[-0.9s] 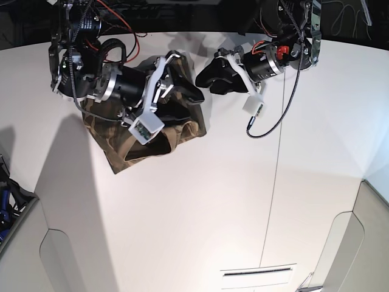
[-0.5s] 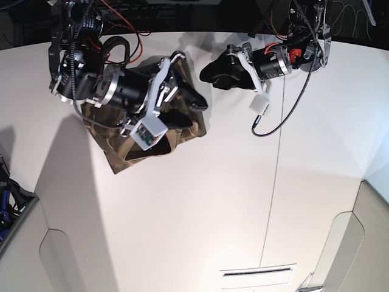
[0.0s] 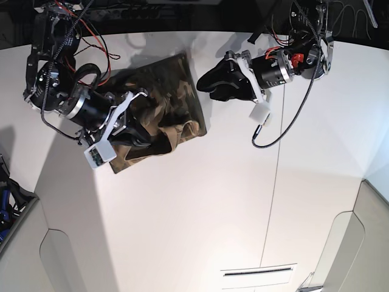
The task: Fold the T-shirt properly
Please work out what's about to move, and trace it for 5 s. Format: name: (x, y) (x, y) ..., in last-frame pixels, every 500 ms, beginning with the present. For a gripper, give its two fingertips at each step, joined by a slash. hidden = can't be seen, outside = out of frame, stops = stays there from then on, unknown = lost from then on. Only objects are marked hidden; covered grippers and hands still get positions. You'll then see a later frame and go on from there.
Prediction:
camouflage T-shirt: (148, 112) (148, 112) (148, 112) (148, 112) (148, 112) (148, 113) (149, 114) (153, 118) (170, 127) (184, 133) (184, 133)
robot's left gripper: (212, 96)/(199, 85) (216, 104)/(202, 92) (216, 110)/(202, 99) (208, 104)/(207, 103) (208, 103)/(208, 103) (220, 103)/(219, 103) (152, 66)/(151, 65) (140, 72)/(139, 72) (200, 112)/(199, 111) (233, 136)/(232, 135) (226, 101)/(225, 101)
robot's right gripper: (146, 145)/(146, 145) (148, 110)/(148, 110) (160, 87)/(160, 87) (133, 138)/(133, 138) (178, 144)/(178, 144) (220, 164)/(220, 164) (130, 191)/(130, 191) (124, 172)/(124, 172) (126, 162)/(126, 162) (130, 161)/(130, 161) (126, 169)/(126, 169)

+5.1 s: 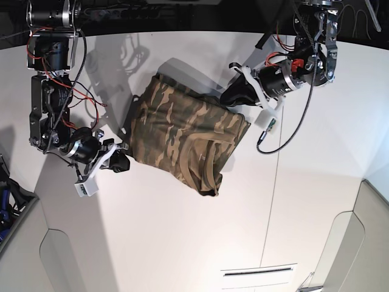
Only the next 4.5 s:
camouflage T-shirt: (184, 133) (190, 134) (196, 137) (201, 125) stops
robot's left gripper: (220, 103)/(219, 102) (218, 124)/(218, 124) (234, 152)/(234, 152) (247, 159)/(247, 159) (243, 160)/(243, 160) (227, 145)/(226, 144) (229, 139)/(228, 138) (262, 138)/(261, 138) (301, 69)/(301, 69) outside
robot's right gripper: (126, 169)/(126, 169) (149, 153)/(149, 153) (165, 120)/(165, 120) (162, 122)/(162, 122) (157, 163)/(157, 163) (180, 165)/(179, 165) (175, 166)/(175, 166) (159, 159)/(159, 160) (118, 83)/(118, 83) outside

